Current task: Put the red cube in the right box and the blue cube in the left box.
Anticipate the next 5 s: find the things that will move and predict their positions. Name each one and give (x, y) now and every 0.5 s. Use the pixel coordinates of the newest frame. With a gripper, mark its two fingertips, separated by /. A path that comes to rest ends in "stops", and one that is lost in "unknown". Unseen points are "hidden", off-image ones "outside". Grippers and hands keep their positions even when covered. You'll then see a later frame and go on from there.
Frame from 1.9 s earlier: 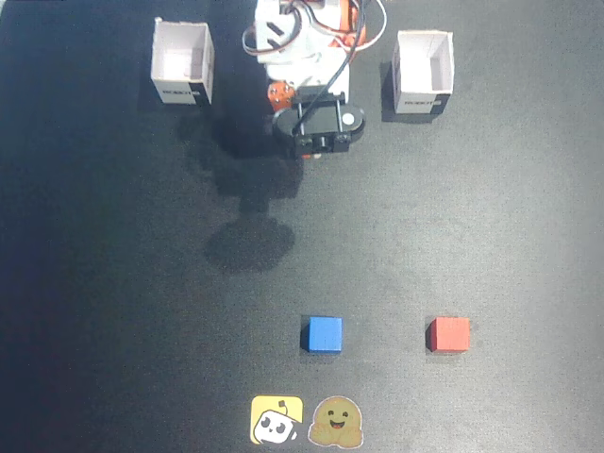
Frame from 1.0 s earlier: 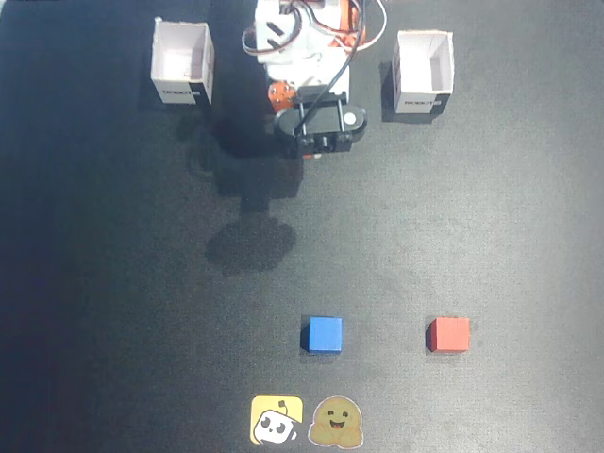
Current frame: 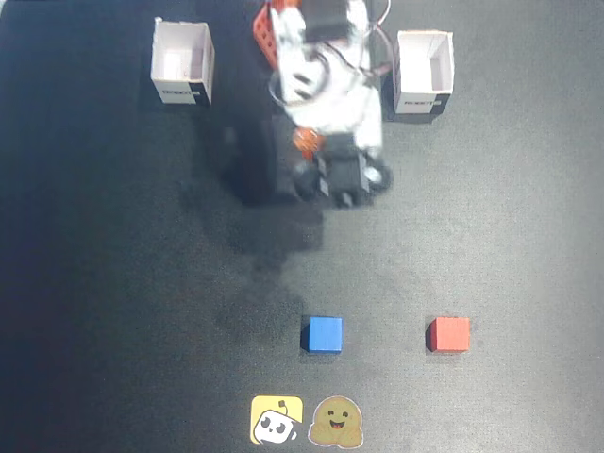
red cube: (450, 334) (450, 334) (450, 334) hidden (450, 334) (450, 334) (451, 333) (452, 332) (425, 322) (377, 281) (263, 199)
gripper: (347, 194)/(347, 194) (405, 246)/(384, 248) (437, 278)/(397, 280) (459, 310)/(417, 312) (482, 321)/(435, 323) (482, 322)/(435, 324) (472, 333)/(426, 334) (468, 335)/(441, 336) (437, 323)/(410, 325) (397, 285)/(369, 288) (298, 227)/(268, 226)

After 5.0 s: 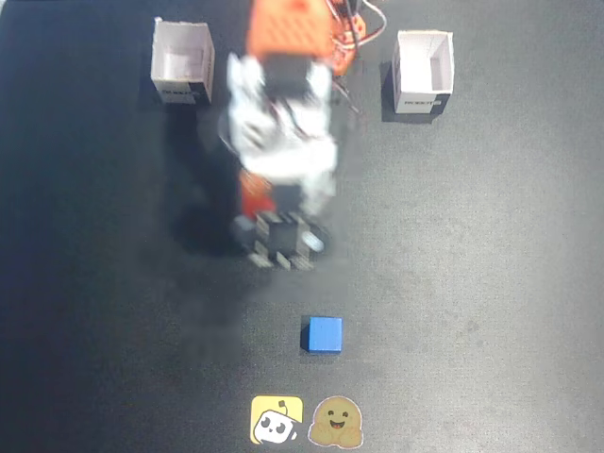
red cube: (263, 199) (226, 149) (188, 100) (151, 50) (162, 55) (174, 59) (183, 63) stops
gripper: (298, 227)/(268, 226) (210, 157)/(183, 146) (177, 109)/(155, 92) (166, 65)/(150, 43) (175, 60)/(165, 36) (176, 58)/(163, 27) (177, 81)/(175, 77) (237, 128)/(237, 128) (295, 139)/(295, 139) (328, 183)/(328, 183) (314, 248)/(313, 248)

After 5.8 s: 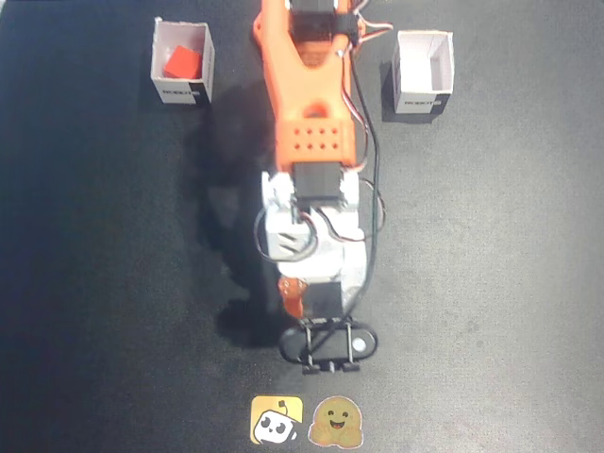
blue cube: hidden (325, 335) (325, 335) (325, 335) (328, 333) (328, 313) (345, 281) (420, 210) (453, 154) (457, 107) (457, 62)
gripper: (328, 311)/(306, 313) (341, 329)/(300, 330) (345, 336)/(301, 335) (347, 340)/(306, 339) (346, 342)/(320, 341) (340, 317)/(313, 318) (362, 283)/(335, 286) (439, 207)/(414, 219) (465, 149)/(444, 165) (461, 95)/(443, 113) (459, 53)/(444, 72)

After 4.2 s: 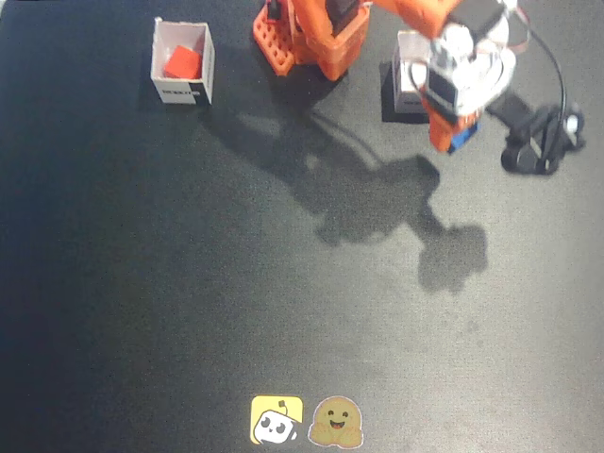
blue cube: (458, 133) (457, 89) (448, 57) (434, 53) (428, 62) (422, 72) hidden (422, 72) stops
gripper: (464, 123)/(445, 141) (462, 77)/(446, 96) (452, 46)/(436, 66) (432, 40)/(417, 60) (439, 44)/(420, 70) (436, 53)/(435, 54) (414, 114)/(414, 114) (327, 163)/(327, 163) (324, 175)/(324, 175) (319, 162)/(319, 162) (311, 154)/(311, 154)

